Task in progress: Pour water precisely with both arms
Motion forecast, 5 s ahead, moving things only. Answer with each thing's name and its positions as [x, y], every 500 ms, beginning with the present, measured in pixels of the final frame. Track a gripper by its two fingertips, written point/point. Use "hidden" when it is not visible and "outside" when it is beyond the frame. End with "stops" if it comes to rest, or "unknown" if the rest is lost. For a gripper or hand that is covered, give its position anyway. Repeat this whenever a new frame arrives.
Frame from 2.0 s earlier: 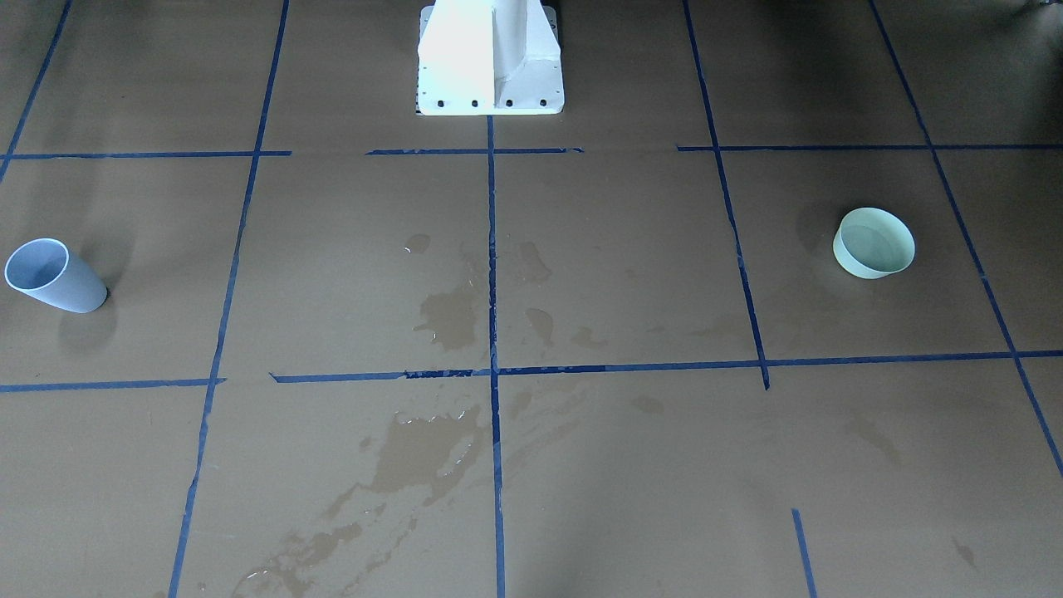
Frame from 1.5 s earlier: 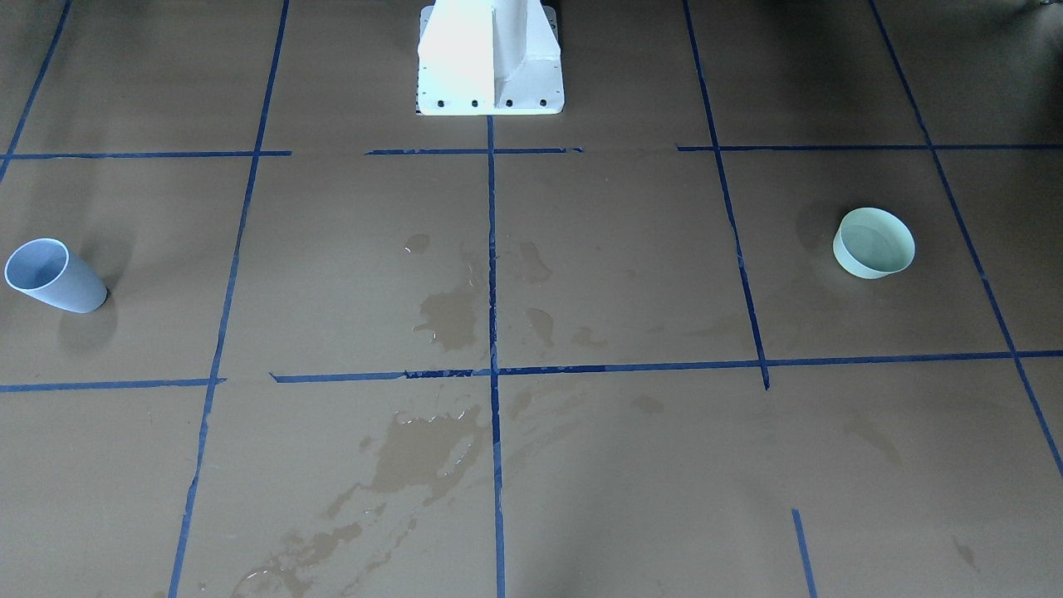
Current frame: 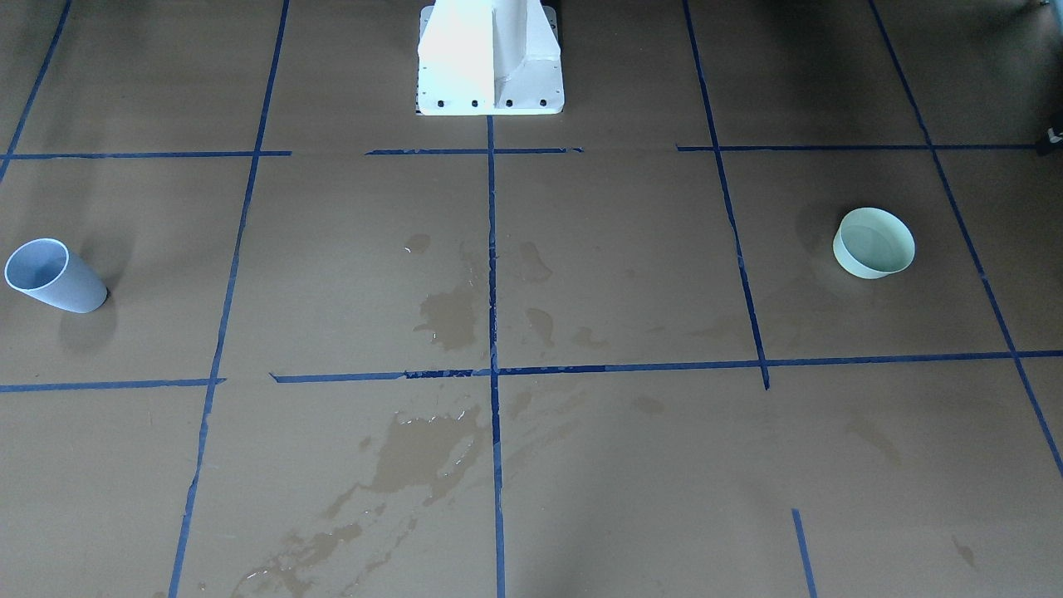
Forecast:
mint green bowl: [874, 243] [874, 243] [874, 243] [874, 243] [874, 243] [874, 243] [837, 246] [759, 250] [655, 255] [550, 259] [501, 262]
robot's left gripper: outside/[1039, 152] [1015, 193]/[960, 187] [958, 227]/[907, 223] [941, 238]/[891, 235] [932, 240]/[886, 237] [909, 243]/[890, 242] [879, 251]/[877, 251] [752, 248]/[751, 248] [623, 239]/[622, 238] [551, 255]/[549, 255] [530, 265]/[528, 265]

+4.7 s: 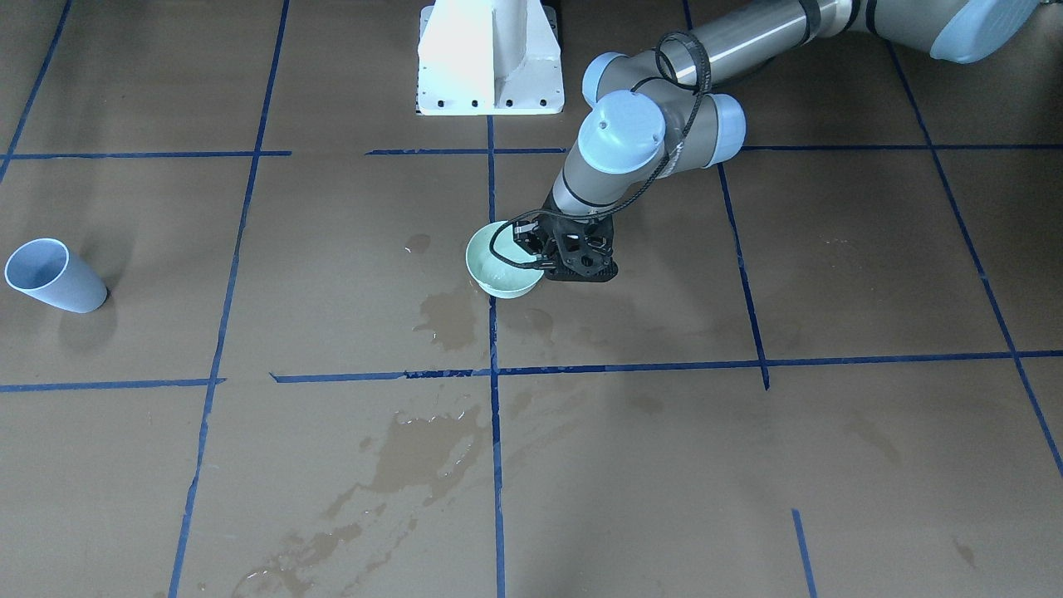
robot's left gripper: [539, 262]/[538, 262] [524, 266]/[523, 266] [522, 268]/[521, 268] [525, 269]/[523, 269] [545, 267]/[503, 265] [561, 249]/[508, 243] [578, 241]/[521, 234] [581, 241]/[525, 234] [582, 240]/[526, 234] stops
robot's right gripper: outside outside outside outside outside outside [6, 173]/outside [58, 188]/outside [45, 192]/outside [57, 204]/outside [64, 218]/outside

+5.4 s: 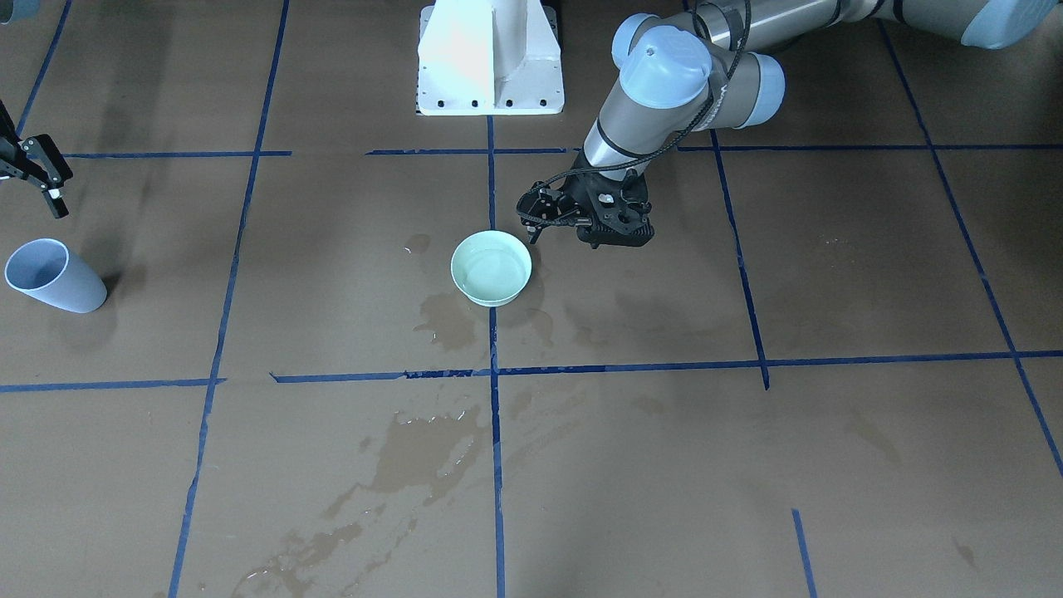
robot's right gripper: [66, 224]/[2, 235] [73, 231]/[6, 240] [79, 233]/[10, 240] [77, 235]/[7, 240] [85, 241]/[16, 244] [91, 249]/[22, 252] [102, 260]/[36, 263] [113, 267]/[48, 270] [113, 270]/[48, 273] [105, 274]/[40, 276] [105, 281]/[41, 283]

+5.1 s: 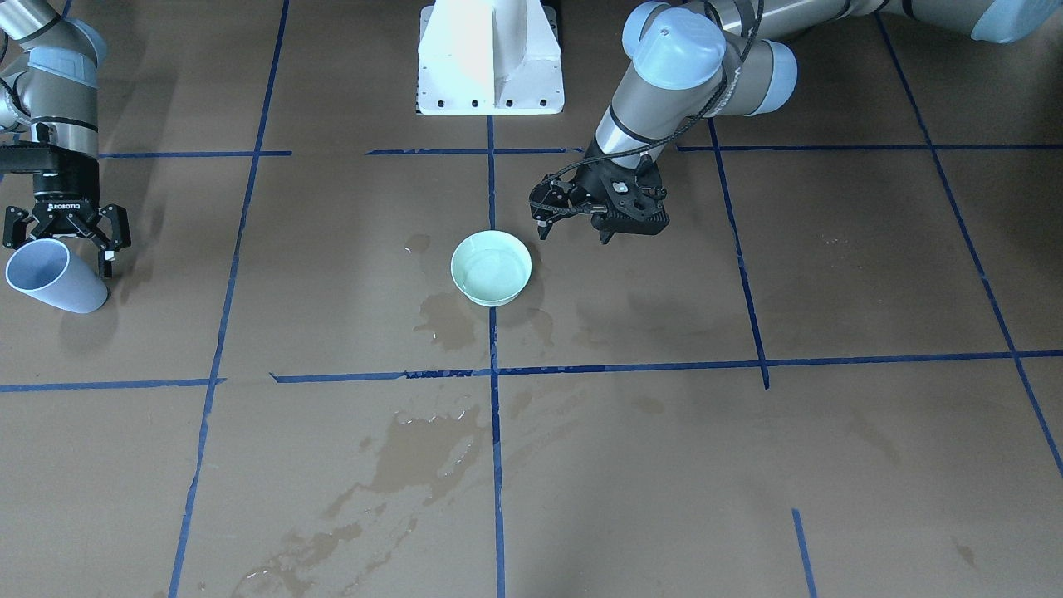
light blue cup: [56, 276] [56, 276] [56, 276] [58, 277] [59, 279] [58, 280] [50, 278] [63, 274] [132, 268] [208, 260] [307, 242]
robot's right gripper: [106, 281]/[41, 284] [112, 289]/[47, 291] [105, 295]/[40, 296] [106, 298]/[41, 299] [115, 304]/[49, 305] [107, 305]/[43, 306] [91, 306]/[32, 307] [94, 302]/[31, 304] [168, 302]/[106, 308] [251, 289]/[189, 299] [371, 271]/[313, 280]

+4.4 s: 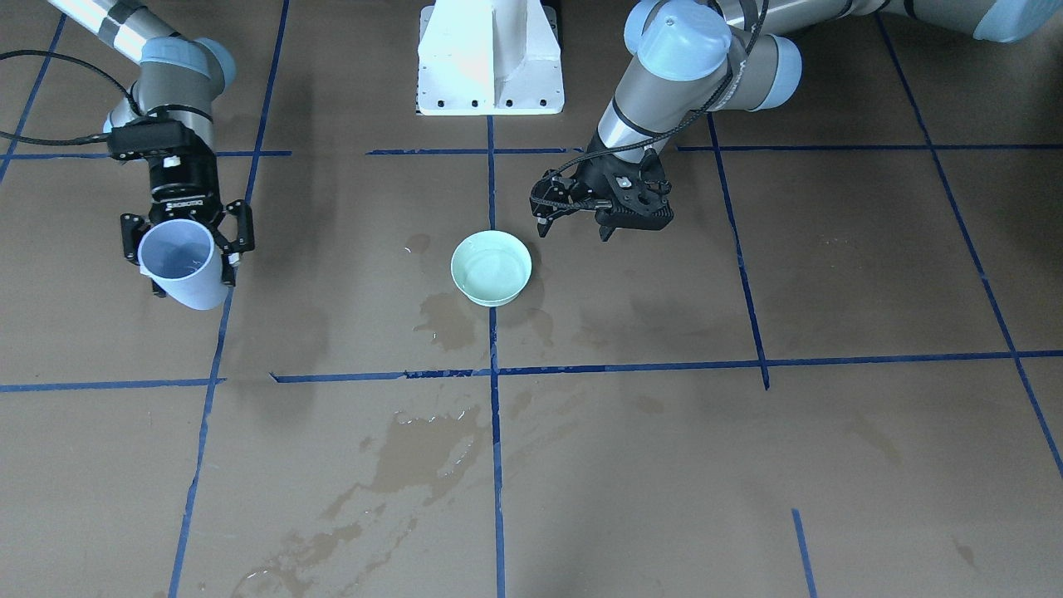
light blue cup: [184, 264] [283, 246] [382, 228] [394, 228] [405, 229] [416, 229] stops
robot's left gripper: [598, 238]/[541, 235] [603, 238]/[546, 234] [617, 236]/[560, 231] [643, 231]/[586, 227] [652, 225]/[596, 222] stops
robot's right gripper: [221, 294]/[159, 302] [350, 275]/[292, 286] [408, 258]/[352, 264] [428, 259]/[376, 262] [432, 262]/[387, 261] [433, 259]/[395, 256] stops

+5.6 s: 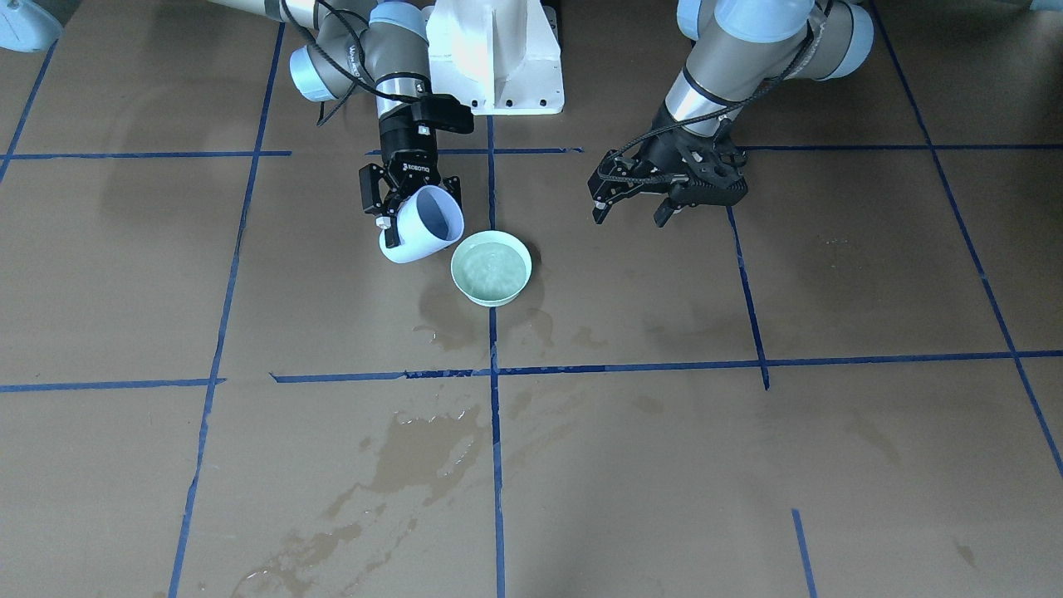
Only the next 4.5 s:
light blue cup: [422, 224] [304, 221] [185, 218] [98, 219] [84, 228] [69, 237] [61, 243] stops
robot's right gripper: [439, 252]/[390, 253] [384, 247]/[331, 258] [256, 244]/[203, 257] [123, 243]/[70, 253] [98, 255]/[43, 260] [105, 262]/[52, 267] [97, 268]/[47, 272] stops

